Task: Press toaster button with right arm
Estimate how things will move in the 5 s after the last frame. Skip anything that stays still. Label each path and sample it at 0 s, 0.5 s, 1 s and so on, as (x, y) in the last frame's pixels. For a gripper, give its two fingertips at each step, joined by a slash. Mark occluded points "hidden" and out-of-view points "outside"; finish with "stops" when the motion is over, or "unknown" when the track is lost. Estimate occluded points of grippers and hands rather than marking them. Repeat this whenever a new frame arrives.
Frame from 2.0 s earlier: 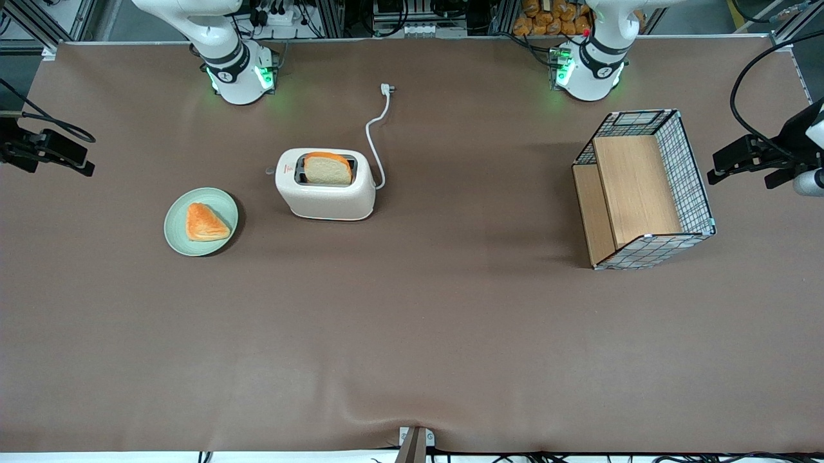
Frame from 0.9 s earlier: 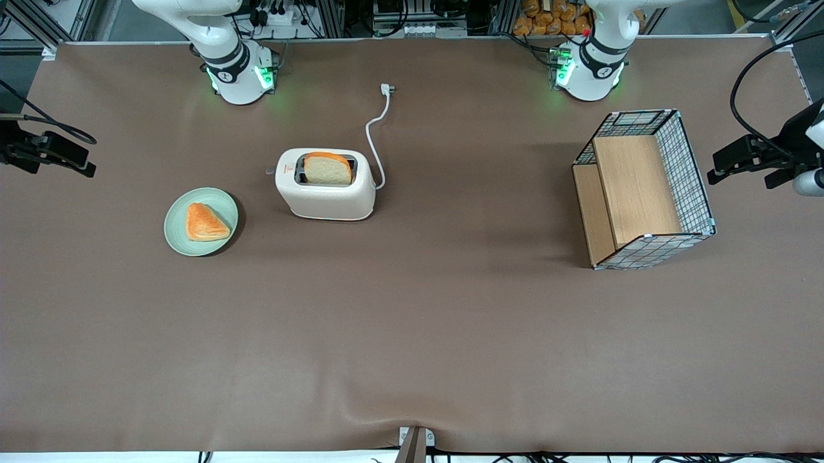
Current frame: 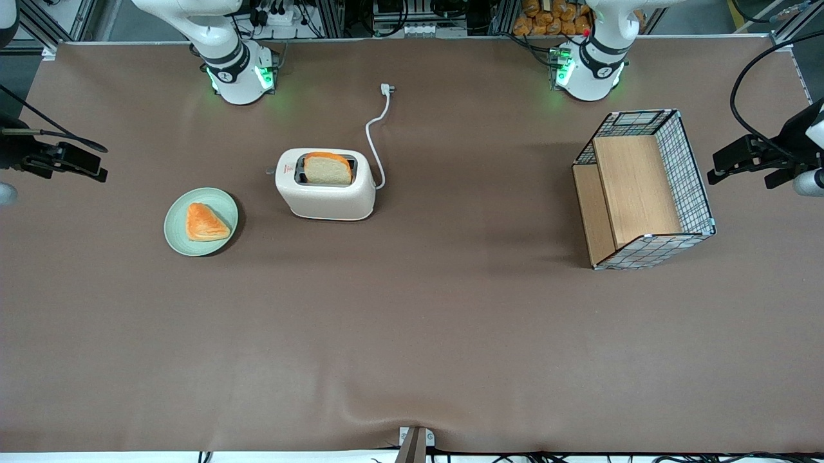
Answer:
gripper: (55, 173)/(103, 177) (78, 174)/(110, 176) (144, 165)/(144, 165) (186, 174)/(186, 174) (219, 172)/(220, 172) (246, 171)/(246, 171) (259, 169)/(259, 169) (261, 170)/(261, 170) stops

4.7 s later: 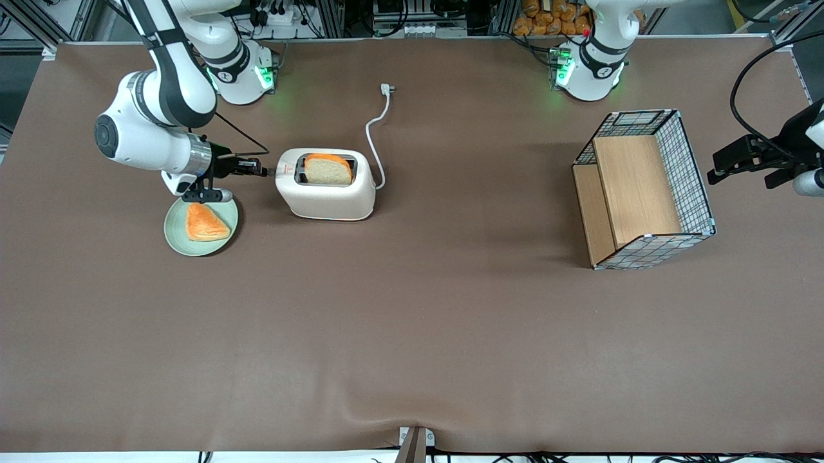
gripper: (265, 172)/(265, 172) (267, 175)/(268, 175) (270, 179)/(270, 179) (272, 182)/(273, 182) (274, 184)/(274, 184) (275, 184)/(275, 184) (275, 184)/(275, 184) (275, 184)/(275, 184) (275, 184)/(275, 184) (275, 185)/(275, 185) (258, 192)/(258, 192)

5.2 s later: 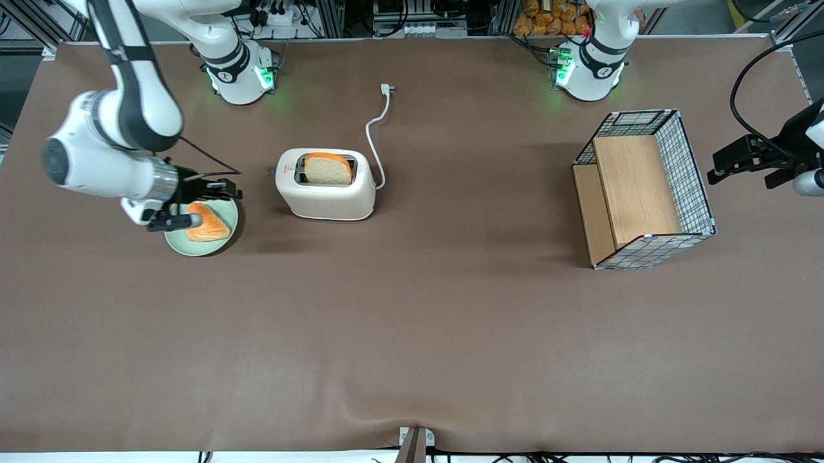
gripper: (230, 196)/(240, 195) (147, 201)/(182, 194) (86, 207)/(128, 199) (32, 169)/(81, 167) (29, 157)/(76, 158) (35, 154)/(81, 156) (26, 154)/(75, 157) (26, 154)/(76, 157) (27, 155)/(77, 157) (20, 159)/(71, 162) (20, 159)/(72, 162)

